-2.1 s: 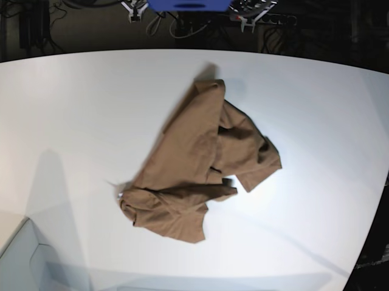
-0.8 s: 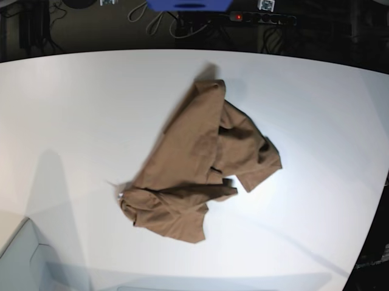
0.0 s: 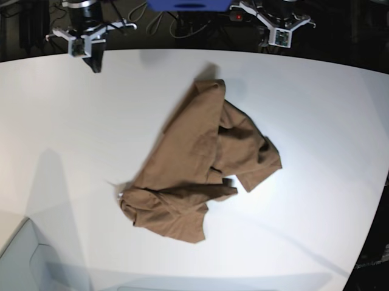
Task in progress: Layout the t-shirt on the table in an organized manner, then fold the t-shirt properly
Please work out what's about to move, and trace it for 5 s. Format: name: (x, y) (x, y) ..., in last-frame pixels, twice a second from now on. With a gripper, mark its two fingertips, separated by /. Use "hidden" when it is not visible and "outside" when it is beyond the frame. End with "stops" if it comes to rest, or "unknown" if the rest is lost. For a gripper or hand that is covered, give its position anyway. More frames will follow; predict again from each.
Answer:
brown t-shirt: (198, 165) (198, 165) (198, 165) (198, 165) (198, 165) (195, 165) (180, 163) (158, 154) (148, 151) (143, 151) (142, 158)
robot's left gripper: (260, 45)/(260, 45) (272, 71)/(248, 67) (323, 97)/(299, 99) (339, 95)/(315, 99) (339, 94)/(315, 98) (341, 111)/(317, 115) (346, 144)/(321, 150) (325, 159)/(302, 166) (288, 151)/(266, 157) (250, 165)/(225, 168) (229, 178)/(229, 179)
robot's right gripper: (100, 69)/(99, 69) (183, 83)/(160, 89) (207, 139)/(185, 147) (211, 200)/(191, 208) (190, 202)/(172, 208) (168, 223)/(167, 223) (68, 198)/(67, 198) (35, 160)/(34, 160) (49, 136)/(46, 134) (56, 120)/(39, 111) (87, 109)/(68, 102)

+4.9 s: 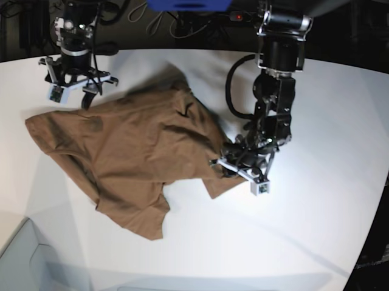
brown t-shirt: (139, 152) (151, 173) (152, 177) (150, 178) (148, 178) (148, 178) (164, 172) (205, 159) (219, 155) stops
robot's left gripper: (236, 174)/(224, 176) (217, 244)/(216, 244) (179, 221)/(173, 220) (250, 234)/(224, 241) (253, 209)/(229, 215) (254, 201)/(235, 206) (261, 186)/(260, 186) (319, 140)/(319, 141) (338, 110)/(335, 125) (353, 133)/(352, 149) (352, 133)/(351, 149)
robot's right gripper: (87, 108)/(68, 102) (87, 108)/(69, 102) (87, 104)/(68, 98) (87, 104)/(68, 98) (87, 104)/(69, 98) (87, 104)/(68, 98) (89, 112)/(70, 106) (139, 119)/(118, 119) (164, 122)/(138, 126) (159, 136)/(134, 139) (151, 135)/(143, 136)

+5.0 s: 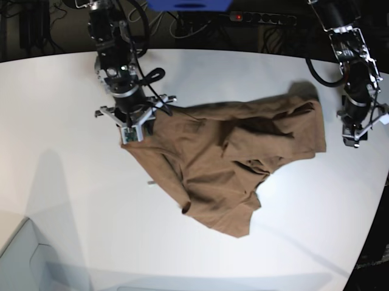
brown t-shirt: (219, 155) (219, 154) (216, 154) (216, 154) (216, 154) (220, 156) (243, 162) (241, 158) stops
robot's left gripper: (352, 133)/(351, 149) (353, 135)/(353, 151) (330, 159)/(323, 173) (304, 149)/(289, 162) (283, 148)/(270, 157) (301, 186)/(300, 187) (362, 225)/(361, 226) (372, 196)/(366, 214) (358, 133)/(344, 152) (335, 118)/(321, 136) (320, 119)/(318, 120)
robot's right gripper: (151, 135)/(143, 136) (141, 136)/(140, 136) (127, 108)/(126, 108) (126, 107)/(125, 107) (126, 107)/(125, 107) (126, 109)/(125, 109) (122, 110)/(121, 110) (123, 114)/(122, 114) (130, 112)/(116, 114) stops

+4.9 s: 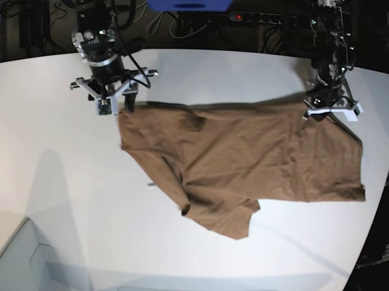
brown t-shirt: (241, 158) (243, 155) (244, 154) (244, 154) (240, 159) (241, 163) (255, 162) (225, 157) (211, 160) (202, 158) (202, 158)
robot's left gripper: (321, 118)/(316, 123) (320, 118)/(319, 118) (320, 116)/(320, 117) (320, 115)/(319, 116) (345, 132)/(345, 133) outside outside (354, 212)/(353, 213) (316, 238)/(310, 243) (325, 217)/(310, 228) (337, 159)/(324, 171)
robot's right gripper: (131, 112)/(118, 113) (135, 113)/(120, 115) (157, 106)/(129, 110) (156, 110)/(131, 115) (140, 113)/(137, 114) (136, 136)/(133, 136) (91, 161)/(87, 161) (110, 189)/(107, 189) (109, 191)/(106, 190) (110, 179)/(91, 175) (117, 148)/(98, 145)

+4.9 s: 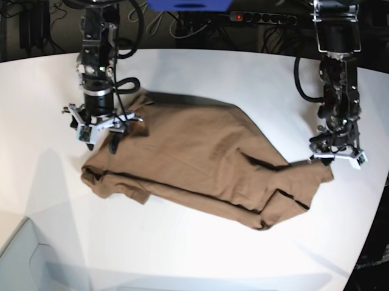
brown t-shirt: (202, 158) (202, 158) (201, 159) (200, 161) (199, 163) (201, 163) (201, 163) (204, 163) (209, 161) stops
robot's left gripper: (337, 156)/(324, 167) (331, 164)/(317, 174) (315, 180)/(313, 180) (311, 228)/(309, 229) (311, 217)/(291, 226) (327, 203)/(305, 213) (322, 193)/(300, 203) (325, 179)/(307, 185) (327, 144)/(309, 153) (343, 137)/(326, 148) (348, 149)/(332, 161)
robot's right gripper: (114, 153)/(95, 150) (121, 138)/(102, 136) (121, 139)/(102, 137) (119, 139)/(100, 137) (120, 140)/(100, 137) (121, 139)/(102, 137) (121, 139)/(102, 137) (120, 138)/(101, 136) (118, 140)/(98, 137) (151, 101)/(130, 102) (156, 101)/(137, 101)

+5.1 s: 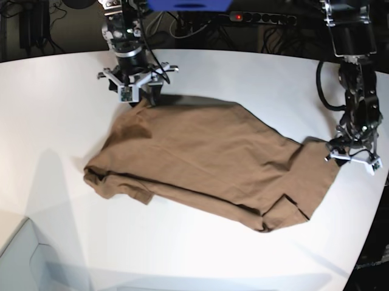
brown t-shirt: (210, 159) (214, 163) (222, 168) (224, 169) (223, 168) (217, 160) (210, 151) (204, 143) (202, 139) (202, 139) (210, 136)
robot's left gripper: (354, 151)/(337, 163) (355, 141)/(340, 152) (356, 137)/(341, 148) (354, 133)/(338, 144) (354, 133)/(338, 144) (354, 131)/(338, 142) (354, 127)/(338, 138) (352, 131)/(335, 141) (357, 126)/(342, 137) (359, 135)/(344, 147) (352, 136)/(347, 140)
robot's right gripper: (156, 104)/(136, 105) (130, 121)/(128, 121) (141, 176)/(139, 176) (150, 178)/(139, 182) (159, 143)/(138, 148) (158, 136)/(154, 137) (142, 123)/(140, 124) (180, 66)/(178, 67) (175, 61)/(168, 65) (176, 59)/(162, 67) (152, 71)/(137, 76)

